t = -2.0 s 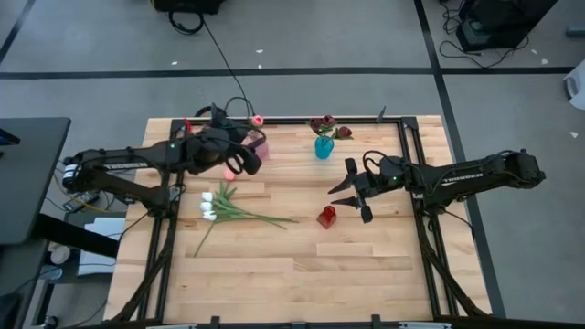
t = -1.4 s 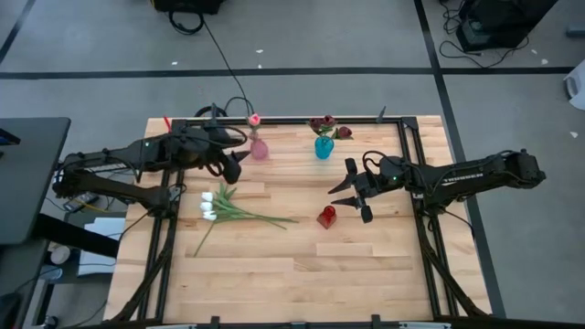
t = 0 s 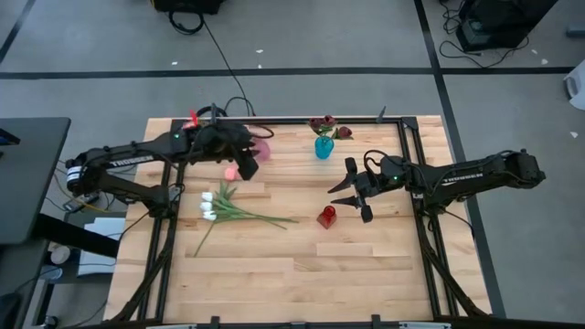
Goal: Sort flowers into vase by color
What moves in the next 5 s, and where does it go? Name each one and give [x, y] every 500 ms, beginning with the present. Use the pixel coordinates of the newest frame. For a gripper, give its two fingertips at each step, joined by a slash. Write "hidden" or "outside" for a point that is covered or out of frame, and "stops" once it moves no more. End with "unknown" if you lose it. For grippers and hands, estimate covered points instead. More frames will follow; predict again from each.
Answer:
pink tulip: [217, 209] [217, 209] [217, 209] [217, 209] [217, 209] [217, 209] [223, 203] [232, 179] [240, 149] [243, 135] [243, 125]
white tulip: [239, 211] [239, 211] [239, 211] [239, 211] [239, 211] [240, 211] [242, 209] [249, 201] [255, 193] stops
white tulip: [245, 218] [245, 218] [245, 218] [245, 218] [245, 218] [245, 218] [247, 216] [252, 206] [249, 199] [241, 206] [241, 206]
white tulip: [243, 214] [243, 214] [243, 214] [243, 214] [243, 214] [243, 214] [246, 212] [252, 204] stops
robot's left gripper: [255, 145]/[259, 152] [266, 139]/[270, 146] [245, 191]/[249, 196] [240, 199]/[247, 202] [227, 188]/[234, 191] [229, 183]/[235, 186] [230, 185]/[233, 186] [256, 163]/[256, 163] [254, 133]/[255, 133] [248, 123]/[248, 123] [239, 114]/[240, 115]

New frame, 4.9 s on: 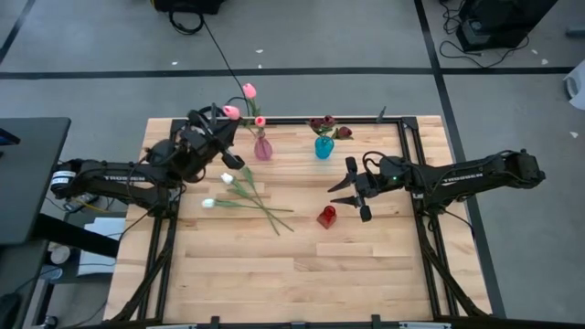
pink tulip: [243, 125] [243, 124] [246, 122] [245, 123] [247, 125] [248, 127] [248, 131] [250, 134] [250, 134] [250, 134] [257, 136]
robot's left gripper: [240, 116]/[241, 116] [239, 114]/[239, 114] [246, 110]/[247, 110] [243, 114]/[243, 115] [241, 115]/[241, 115] [242, 116]/[251, 121] [235, 134]/[245, 140] [249, 184]/[256, 186] [247, 189]/[255, 191] [254, 191]/[262, 193] [250, 189]/[254, 190]

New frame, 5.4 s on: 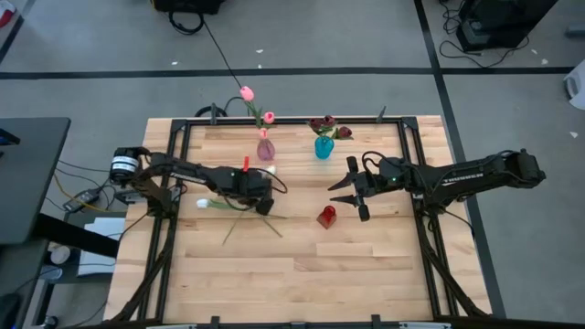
white tulip: [251, 200] [282, 213] [327, 194] [332, 184] [335, 186] [332, 196] [325, 197] [317, 198] [312, 198] stops
robot's left gripper: [252, 197]/[252, 197] [280, 213]/[280, 213] [328, 194]/[329, 194] [332, 188]/[332, 188] [335, 193]/[335, 193] [335, 194]/[337, 204] [315, 202]/[317, 214] [260, 206]/[265, 215] [233, 208]/[236, 216] [232, 204]/[233, 210] [228, 209]/[228, 211]
robot's right gripper: [330, 199]/[328, 190] [335, 196]/[333, 187] [341, 182]/[341, 173] stops

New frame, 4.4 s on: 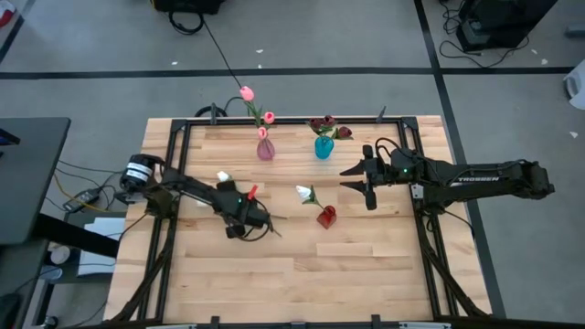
white tulip: [236, 208] [232, 209] [235, 228] [240, 228] [246, 213] [261, 186] [275, 162] [277, 141] [280, 143] [285, 150] [289, 157]
robot's left gripper: [230, 204]/[231, 211] [229, 209]/[229, 210] [223, 234]/[223, 235] [226, 226]/[227, 226] [248, 217]/[249, 218] [260, 185]/[261, 186] [278, 166]/[279, 167] [278, 144]/[279, 145] [287, 150]/[287, 151] [288, 154]/[288, 155] [293, 164]/[294, 164]
robot's right gripper: [340, 184]/[340, 175] [340, 184]/[340, 175] [340, 181]/[340, 173] [334, 177]/[335, 168] [339, 188]/[339, 178] [338, 181]/[337, 171] [338, 176]/[337, 166] [334, 175]/[333, 166] [331, 163]/[331, 157] [326, 160]/[325, 152] [328, 160]/[327, 153]

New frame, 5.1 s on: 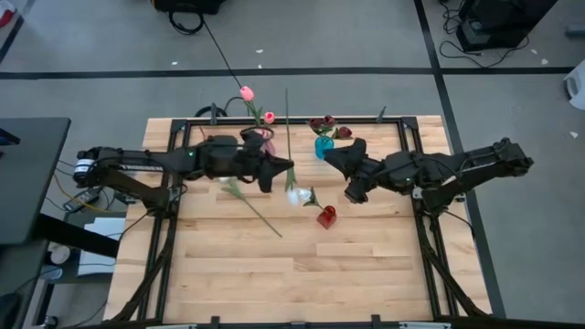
white tulip: [290, 158] [289, 160] [289, 162] [288, 162] [287, 165] [288, 169] [288, 169] [287, 168] [288, 166] [290, 164] [313, 189]
robot's left gripper: [293, 163]/[294, 164] [293, 162]/[293, 163] [293, 167]/[293, 168] [293, 172]/[293, 173] [292, 176]/[292, 177] [292, 176]/[292, 176] [292, 177]/[292, 177] [292, 178]/[292, 178] [293, 174]/[293, 174] [293, 170]/[293, 171] [288, 164]/[288, 172]
robot's right gripper: [326, 159]/[324, 153] [323, 162]/[321, 154] [313, 168]/[309, 164] [310, 166]/[308, 163] [308, 166]/[308, 164] [307, 167]/[309, 163] [307, 168]/[308, 167] [305, 169]/[307, 173] [288, 156]/[290, 160] [277, 161]/[277, 163] [295, 171]/[295, 171]

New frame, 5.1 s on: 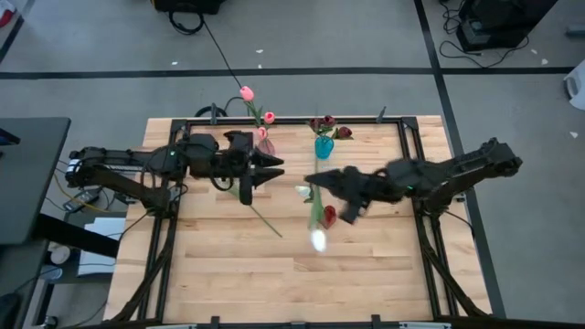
white tulip: [317, 195] [359, 182] [351, 195] [348, 194] [345, 193] stops
robot's left gripper: [285, 162]/[285, 171] [276, 187]/[278, 197] [269, 197]/[271, 206] [265, 198]/[268, 205] [258, 203]/[262, 208] [250, 201]/[255, 202] [249, 212]/[255, 211] [245, 209]/[251, 207] [243, 202]/[249, 200] [242, 201]/[244, 201] [242, 208]/[243, 208]
robot's right gripper: [304, 177]/[304, 177] [349, 176]/[349, 176] [336, 200]/[336, 200] [334, 199]/[334, 199] [334, 202]/[334, 196] [338, 203]/[338, 190] [344, 204]/[344, 191] [346, 205]/[347, 192] [345, 207]/[344, 195] stops

